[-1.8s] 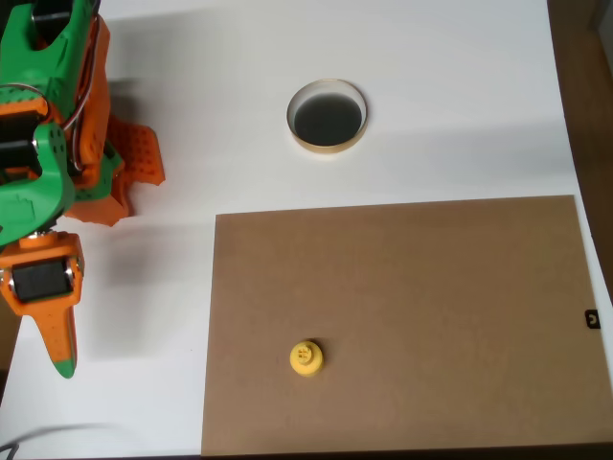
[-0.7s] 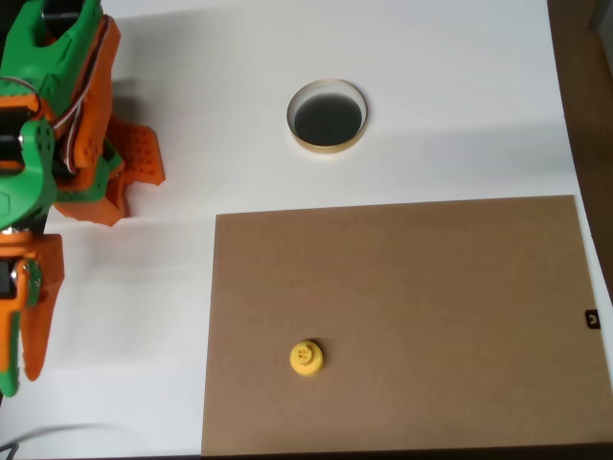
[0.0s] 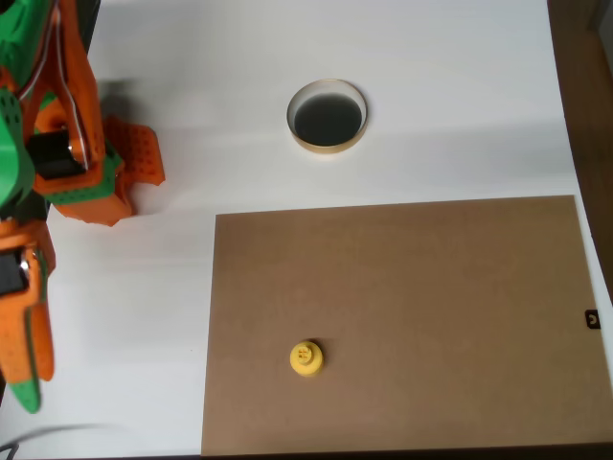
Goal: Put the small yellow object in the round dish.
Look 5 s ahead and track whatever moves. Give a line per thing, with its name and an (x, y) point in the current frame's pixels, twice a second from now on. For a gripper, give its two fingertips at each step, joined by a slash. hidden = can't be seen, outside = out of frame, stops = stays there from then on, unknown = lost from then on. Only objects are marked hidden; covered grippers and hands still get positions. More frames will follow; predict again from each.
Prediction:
small yellow knob-topped cylinder: (306, 357) (306, 357) (306, 357) (306, 357) (306, 357) hidden hidden hidden hidden hidden (332, 308)
gripper: (42, 384)/(31, 406) (150, 361)/(164, 385) (201, 364)/(232, 397) (261, 353)/(303, 383) (282, 342)/(326, 372) (286, 351)/(324, 378) (293, 363)/(307, 374) (302, 353)/(341, 380) (306, 343)/(344, 368) (301, 340)/(318, 351) (311, 321)/(330, 329)

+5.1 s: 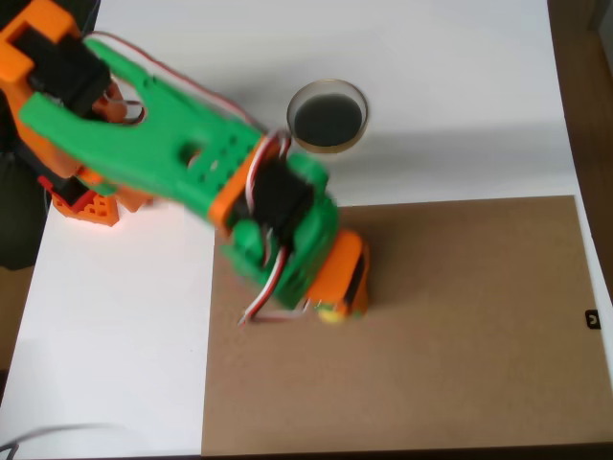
small yellow knob-topped cylinder: (332, 308) (363, 165) (329, 88) (309, 91) (320, 102) (326, 108) stops
gripper: (318, 303)/(338, 310) (347, 172)/(368, 169) (311, 99)/(329, 93) (296, 103)/(313, 96) (303, 104)/(323, 96) (303, 117)/(341, 100) (289, 185)/(337, 166) (218, 320)/(260, 330) (121, 370)/(125, 398) (52, 373)/(25, 395) (45, 375)/(32, 386)

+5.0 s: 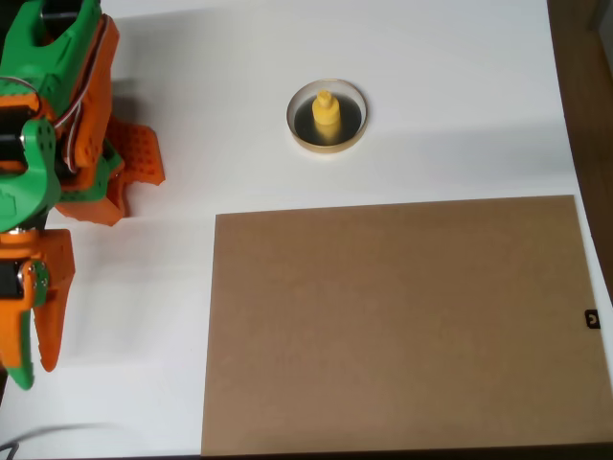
gripper: (45, 375)/(32, 386) (57, 373)/(57, 373) (41, 379)/(41, 379) (41, 380)/(41, 380) (45, 380)/(45, 380) (44, 380)/(44, 380) (44, 380)/(44, 380) (45, 380)/(45, 380) (51, 380)/(51, 380) stops

